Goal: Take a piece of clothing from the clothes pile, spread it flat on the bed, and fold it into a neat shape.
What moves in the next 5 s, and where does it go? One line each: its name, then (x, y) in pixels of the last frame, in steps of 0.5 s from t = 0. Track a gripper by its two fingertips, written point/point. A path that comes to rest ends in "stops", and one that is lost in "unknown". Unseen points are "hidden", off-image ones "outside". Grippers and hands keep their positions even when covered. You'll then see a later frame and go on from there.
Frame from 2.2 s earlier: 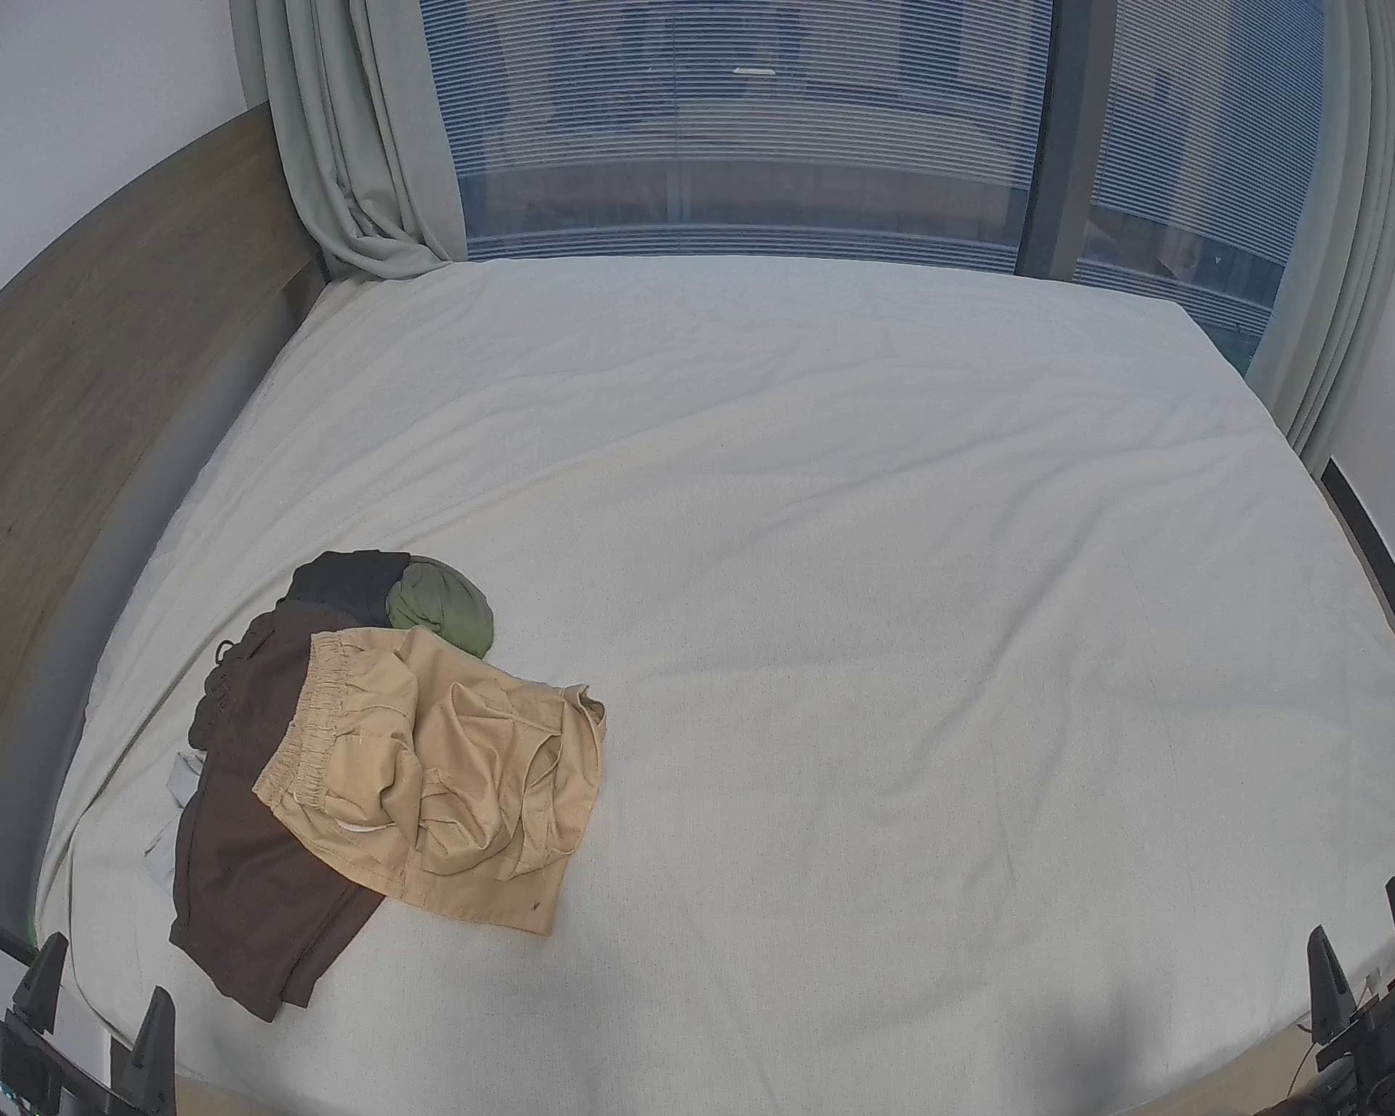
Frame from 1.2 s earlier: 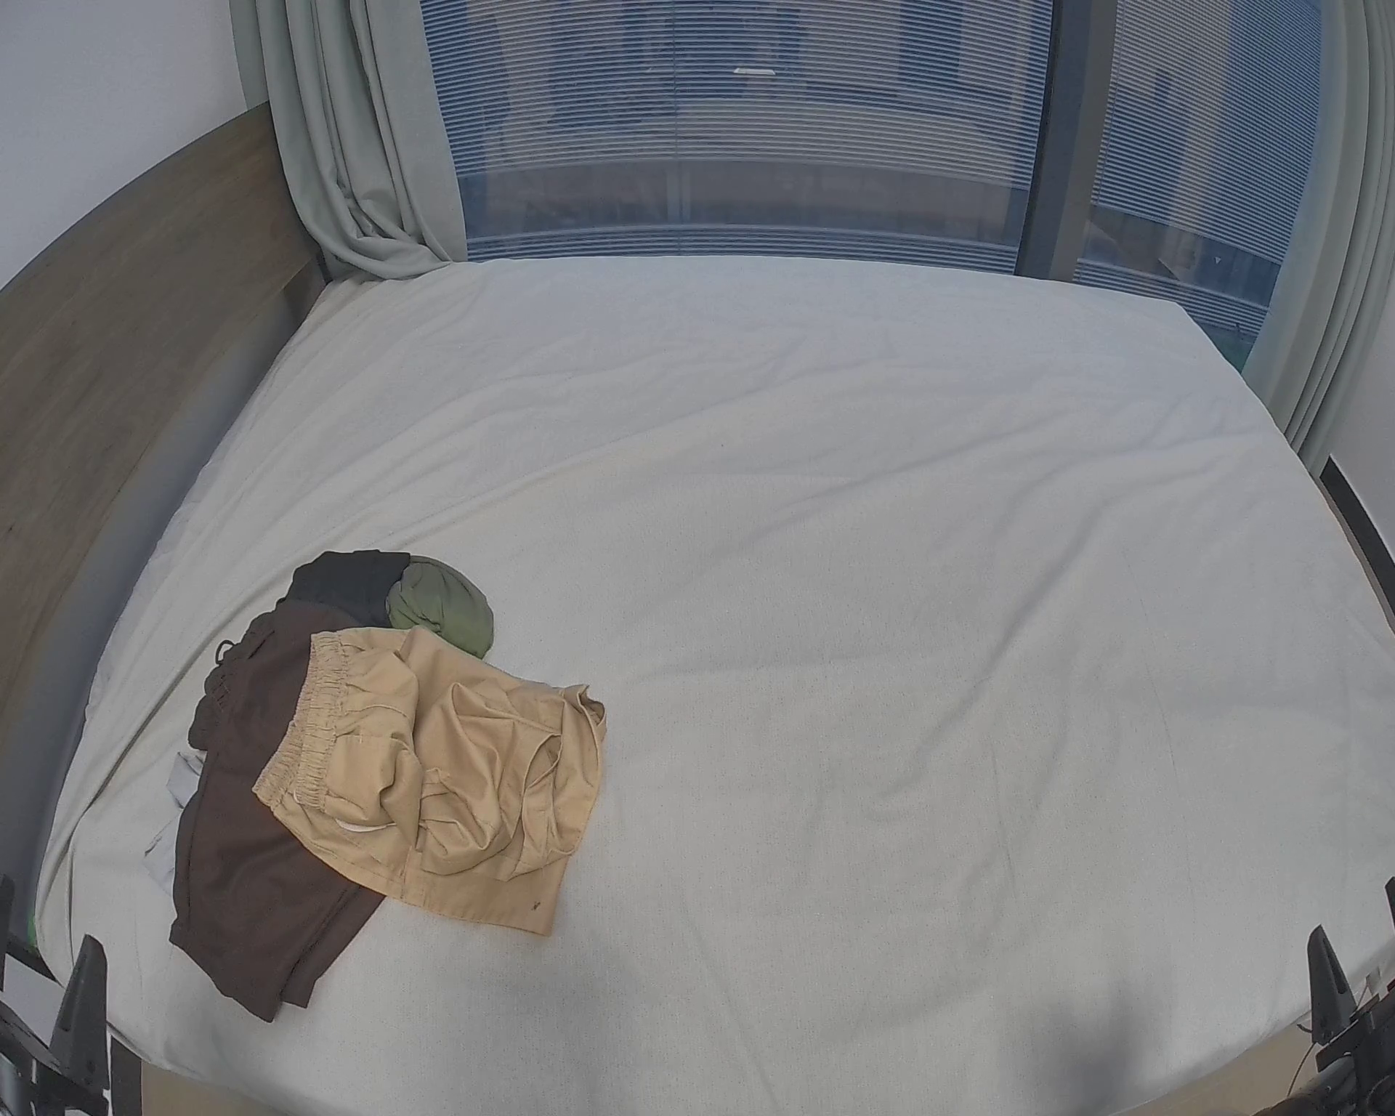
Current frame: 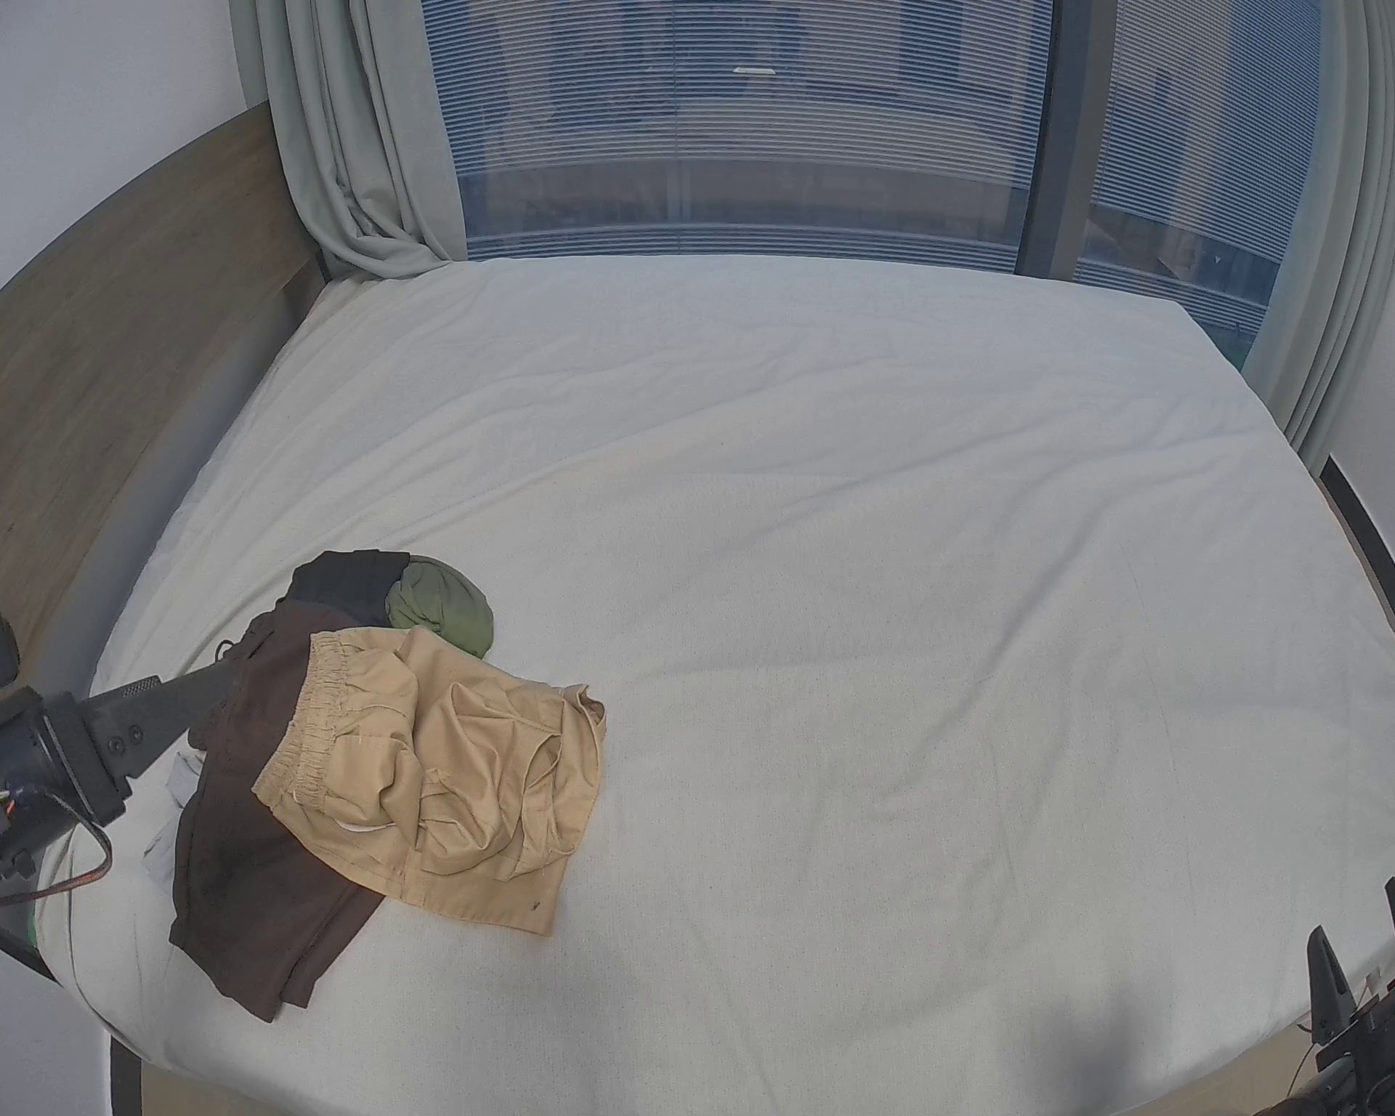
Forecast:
tan drawstring shorts: (438, 776) (438, 776) (438, 776) (438, 776) (438, 776) (438, 776) (438, 776) (441, 775) (443, 774) (448, 772) (471, 759)
robot's left gripper: (158, 678)/(221, 666) (200, 686)/(248, 661) (240, 688)/(288, 657) (266, 693)/(314, 660) (300, 702)/(347, 675) (342, 717)/(390, 693) (359, 724)/(394, 707) (380, 722)/(382, 721) (369, 683)/(371, 681) (374, 678)/(375, 676) (402, 592)/(402, 587)

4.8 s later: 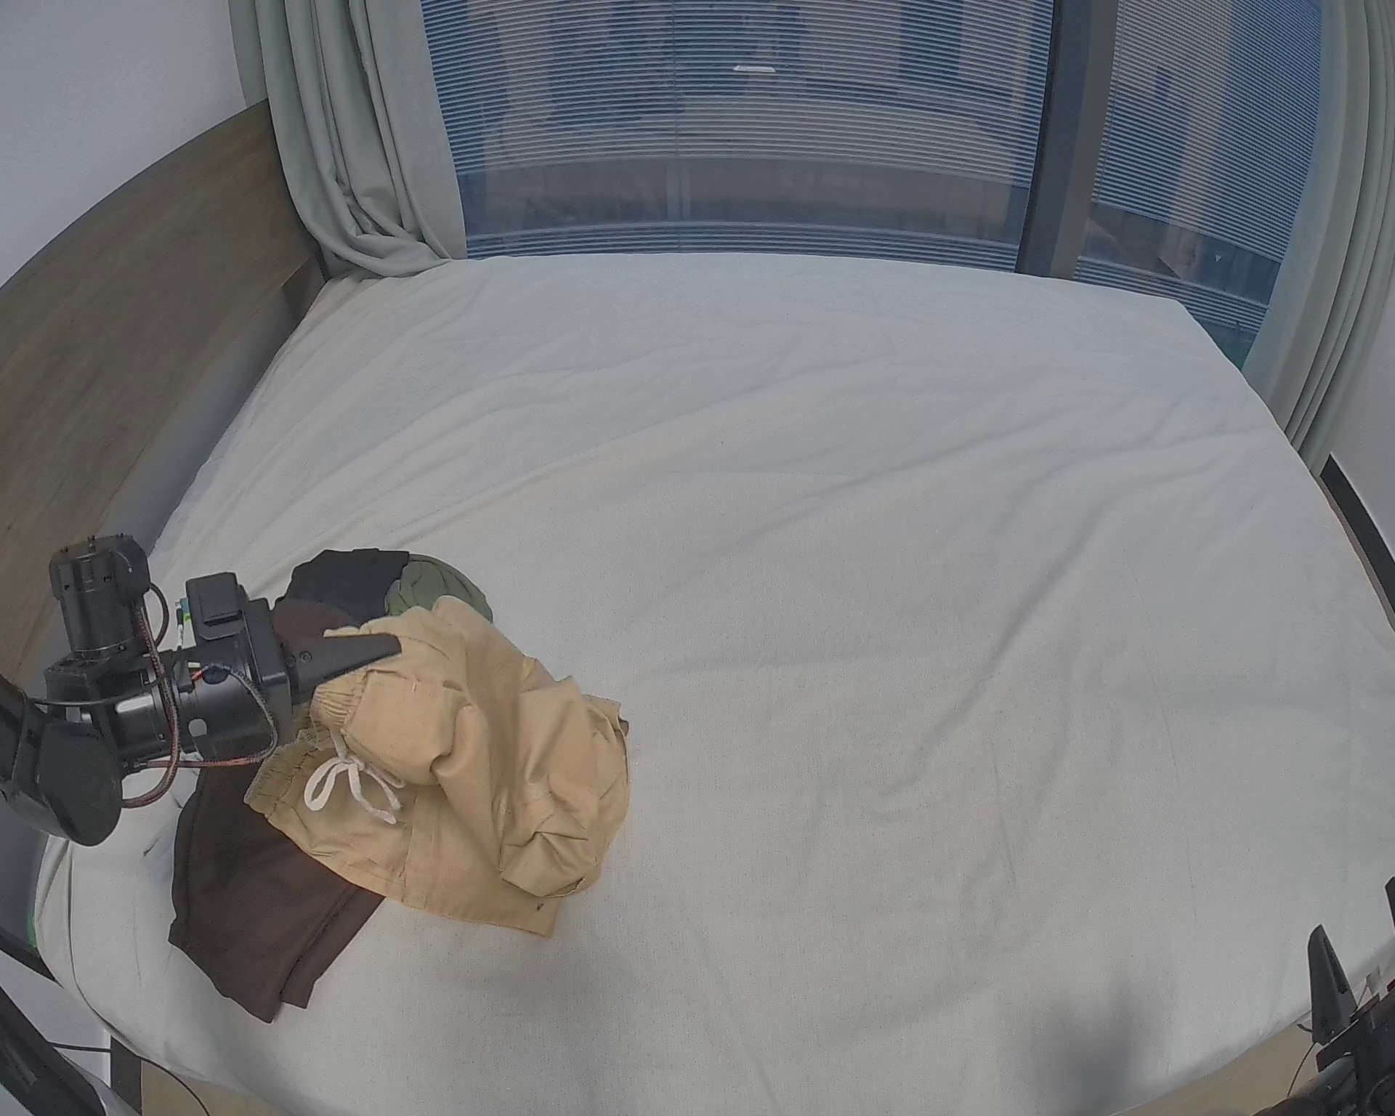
tan drawstring shorts: (453, 769) (497, 744) (541, 719) (623, 706) (732, 701) (805, 702) (876, 711) (913, 684) (809, 680) (699, 743) (654, 788)
robot's left gripper: (392, 639)/(393, 635) (436, 532)/(437, 526) (503, 509)/(503, 502) (590, 438)/(589, 429) (720, 339)/(719, 328) (855, 299)/(854, 286) (992, 312)/(992, 299) (995, 247)/(994, 234) (762, 357)/(762, 346) (570, 492)/(571, 485) (499, 634)/(501, 632)

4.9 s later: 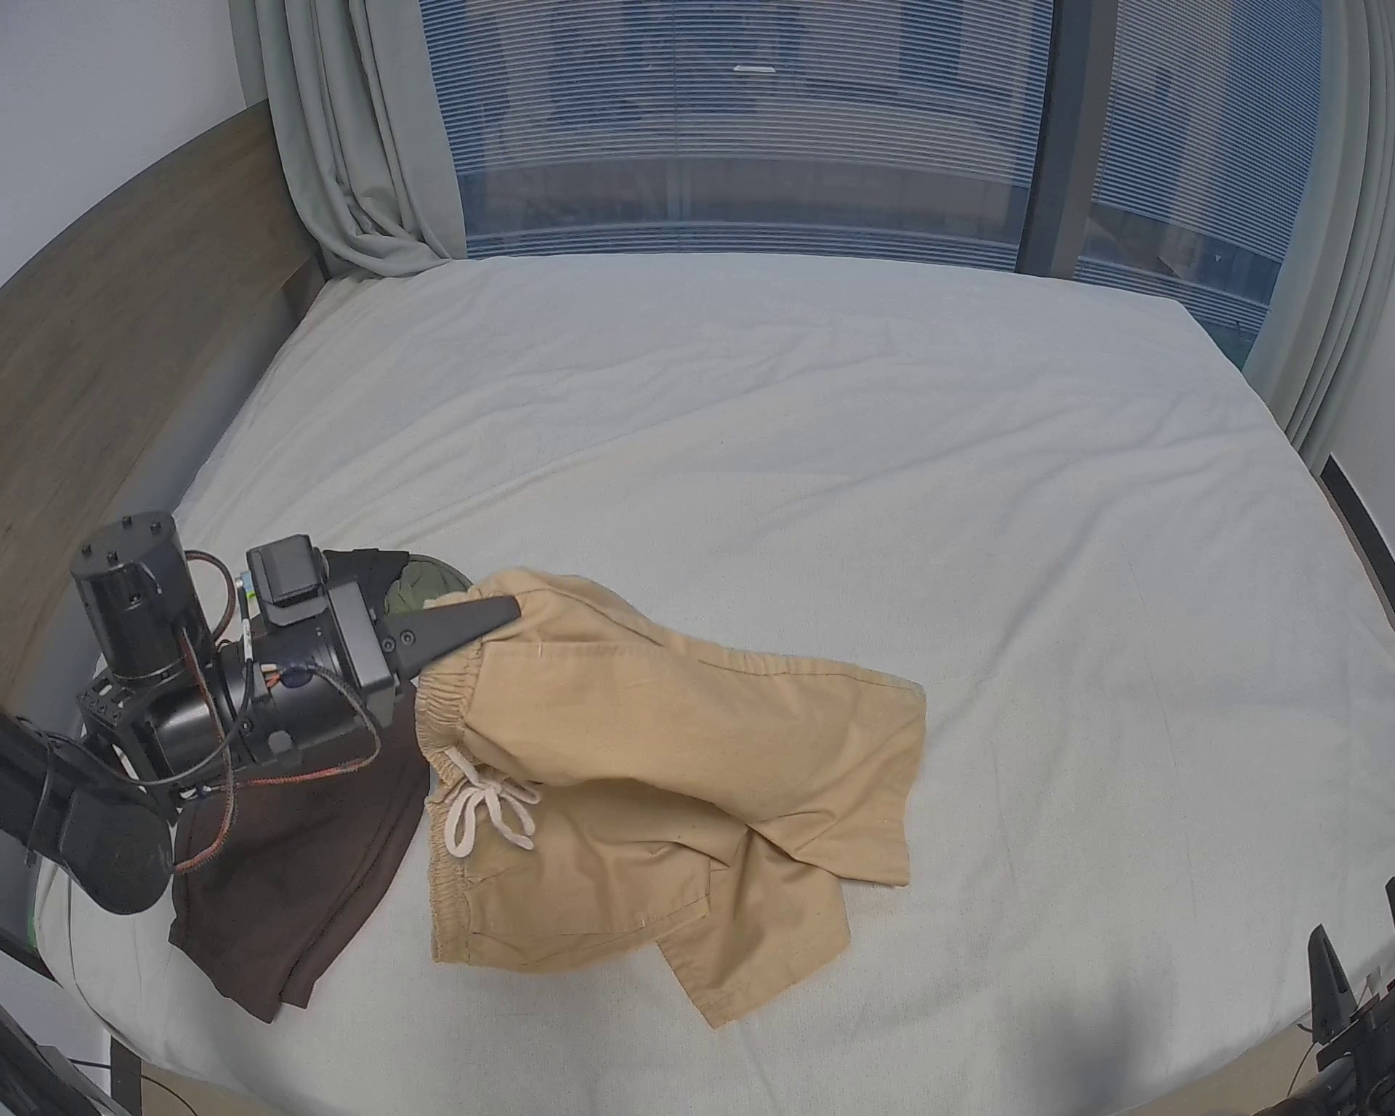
robot's left gripper: (507, 612)/(509, 609) (491, 647)/(494, 647) (495, 677)/(498, 677) (503, 674)/(506, 674) (509, 665)/(512, 666) (512, 661)/(515, 661) (508, 650)/(511, 651) stops
robot's right gripper: (1323, 923)/(1393, 878) (1322, 923)/(1393, 878) (1322, 924)/(1393, 878) outside (1360, 662)/(1378, 657) (1143, 543)/(1184, 567) (1017, 643)/(1069, 651) (944, 733)/(1001, 742) (888, 778)/(942, 802) (859, 800)/(912, 830) (863, 824)/(872, 829)

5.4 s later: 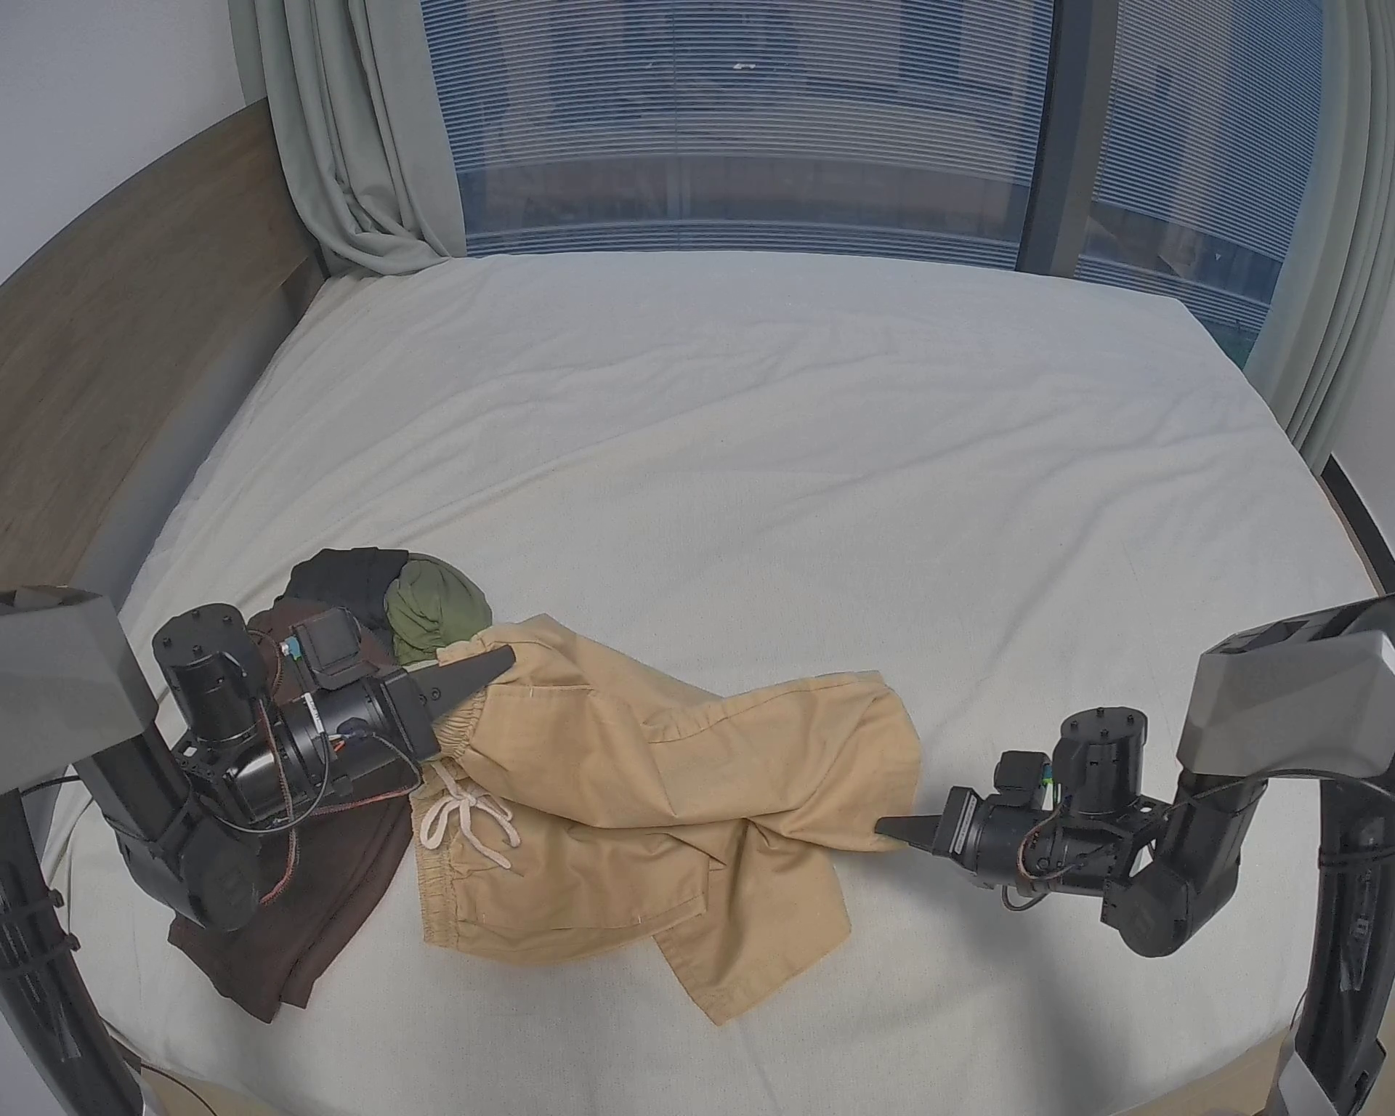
robot's left gripper: (503, 651)/(506, 651) (485, 628)/(488, 627) stops
robot's right gripper: (882, 822)/(884, 824) (875, 949)/(878, 949) (860, 951)/(894, 945) (902, 805)/(961, 816) (858, 810)/(918, 838) (847, 764)/(899, 802) (869, 752)/(920, 789) (873, 734)/(921, 771) (879, 706)/(918, 750) (869, 720)/(906, 763) (872, 725)/(900, 757)

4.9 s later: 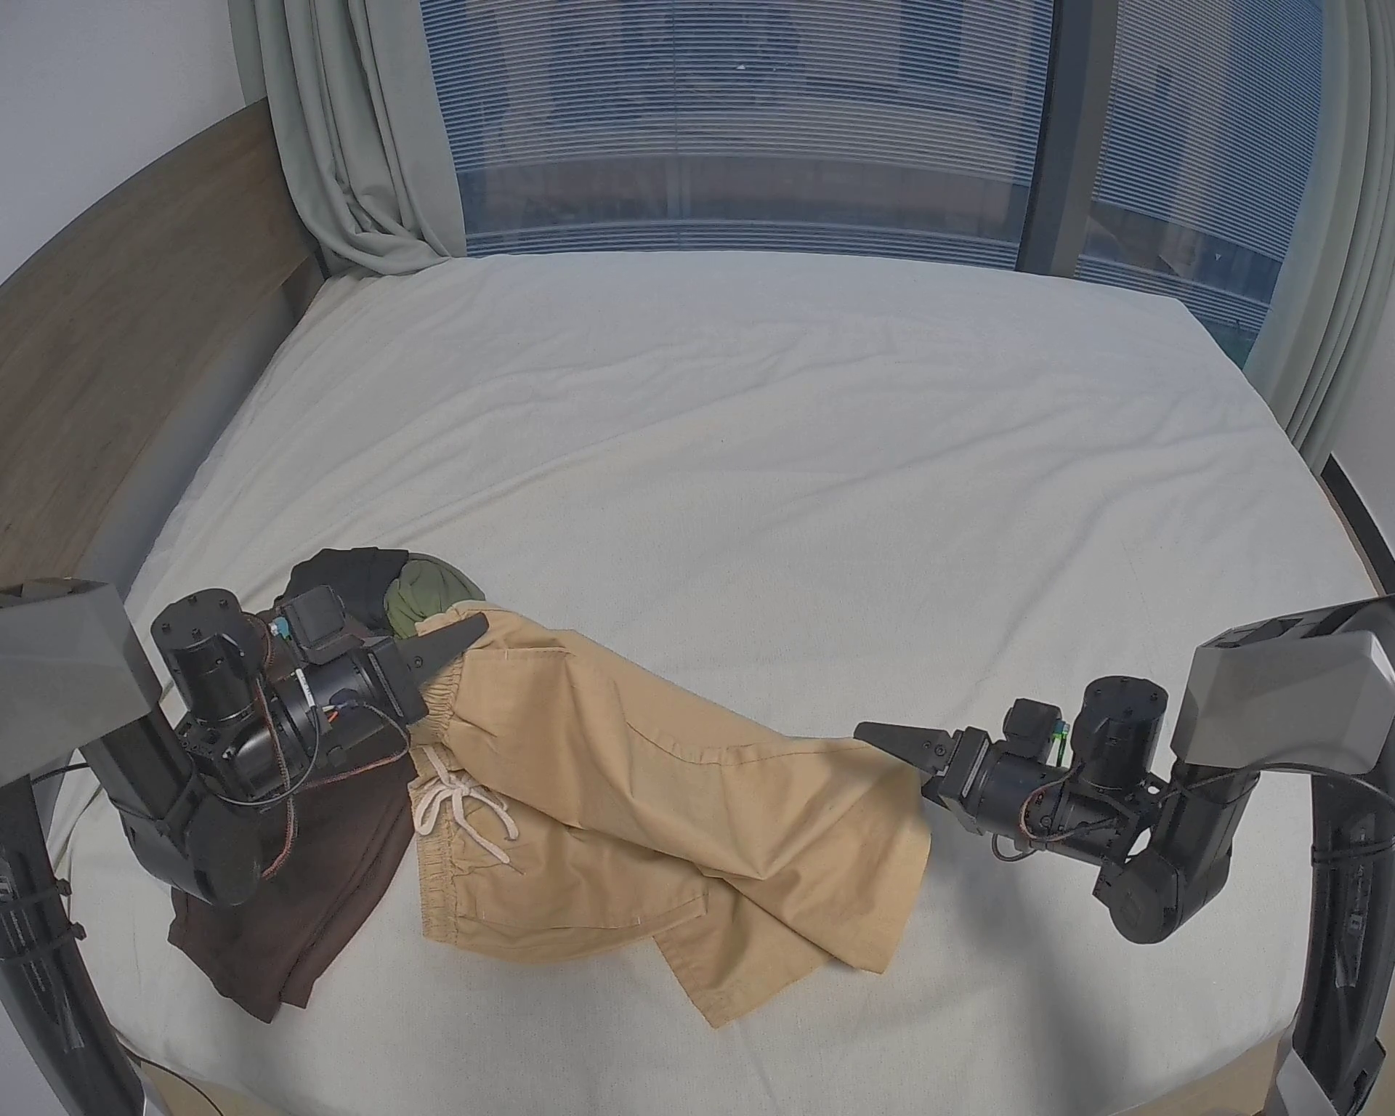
tan drawstring shorts: (650, 813) (654, 804) (653, 805) (652, 806) (652, 805) (657, 798) (677, 776) (699, 749) (714, 730) (728, 715) (741, 700)
robot's left gripper: (478, 620)/(481, 619) (461, 620)/(465, 620) (464, 628)/(467, 628) (468, 626)/(471, 625) (471, 624)/(474, 624) (475, 622)/(478, 622) (497, 594)/(500, 594) (504, 546)/(507, 545) (517, 537)/(519, 536) (525, 514)/(528, 514) (511, 484)/(513, 483)
robot's right gripper: (864, 725)/(900, 765) (926, 716)/(927, 718) (927, 732)/(933, 743) (882, 696)/(910, 731) (873, 700)/(894, 729) (890, 699)/(891, 701) (936, 652)/(937, 654) (992, 620)/(992, 622) (1015, 588)/(1016, 590) (1047, 538)/(1047, 540) (1085, 492)/(1084, 494)

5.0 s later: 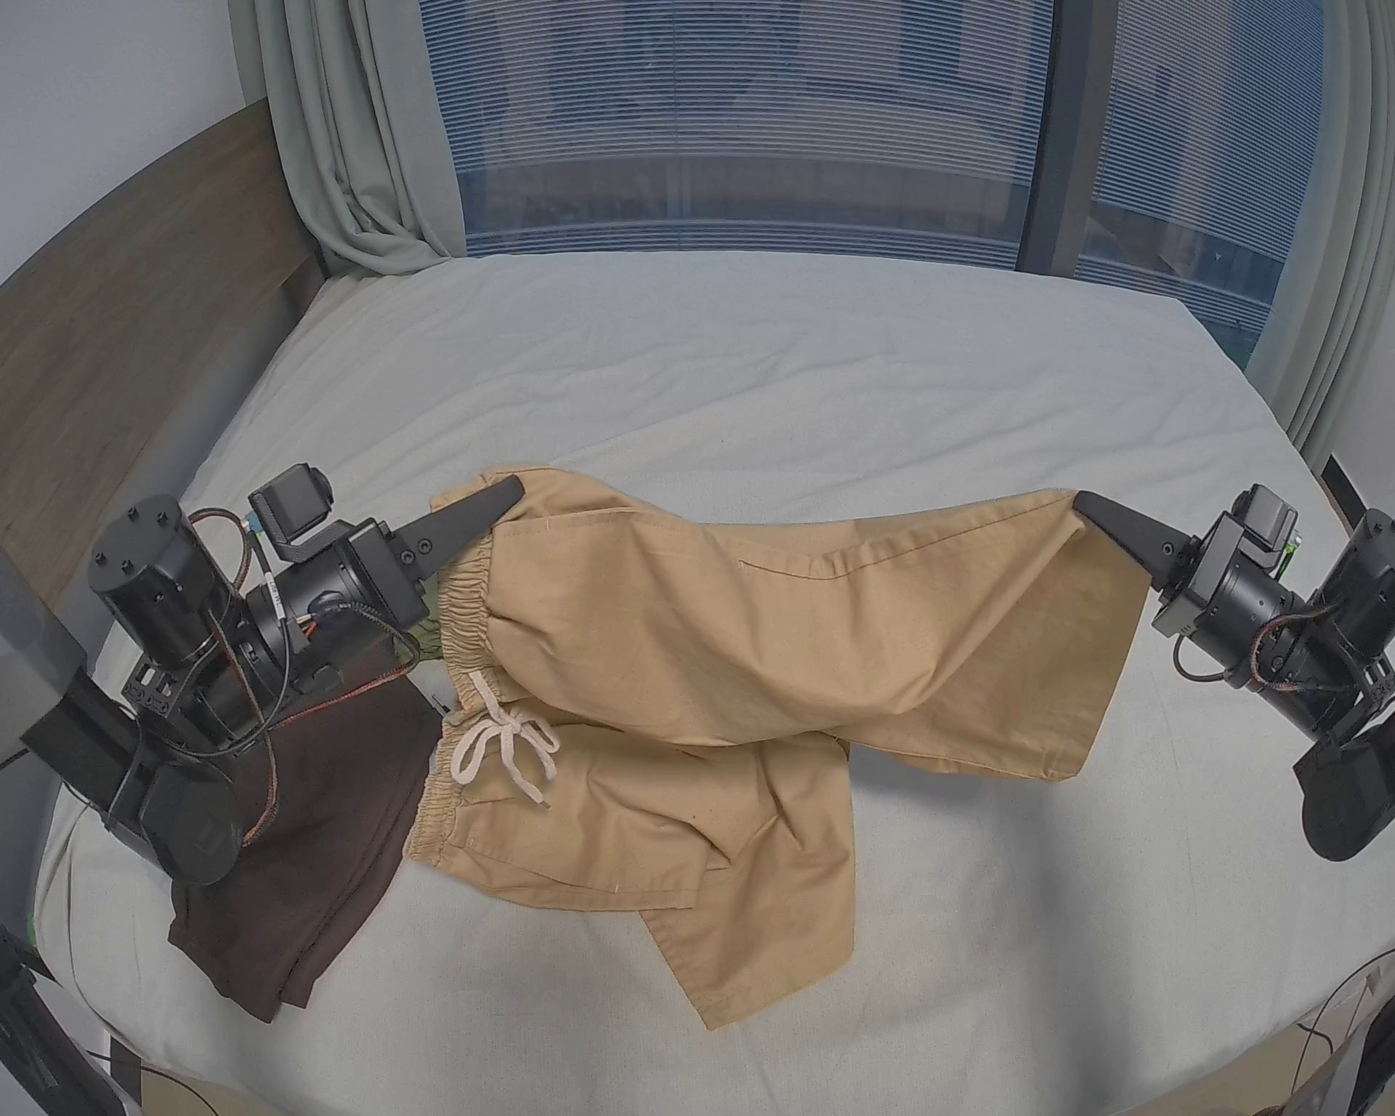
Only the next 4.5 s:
tan drawstring shorts: (741, 700) (741, 684) (738, 671) (735, 663) (730, 665) (723, 669) (714, 670) (704, 665) (698, 672) (696, 677)
robot's left gripper: (511, 484)/(513, 483) (479, 470)/(481, 469) (465, 464)/(467, 463) (445, 461)/(447, 460) (436, 460)/(439, 458) (445, 475)/(447, 474) (446, 462)/(448, 461) (458, 452)/(460, 450) (479, 463)/(481, 461) (493, 471)/(496, 470)
robot's right gripper: (1085, 492)/(1084, 494) (1111, 467)/(1110, 470) (1112, 466)/(1112, 469) (1119, 471)/(1118, 473) (1116, 476)/(1115, 479) (1077, 503)/(1077, 505) (1065, 482)/(1065, 484) (1044, 479)/(1045, 481) (1020, 489)/(1021, 491) (997, 499)/(998, 501)

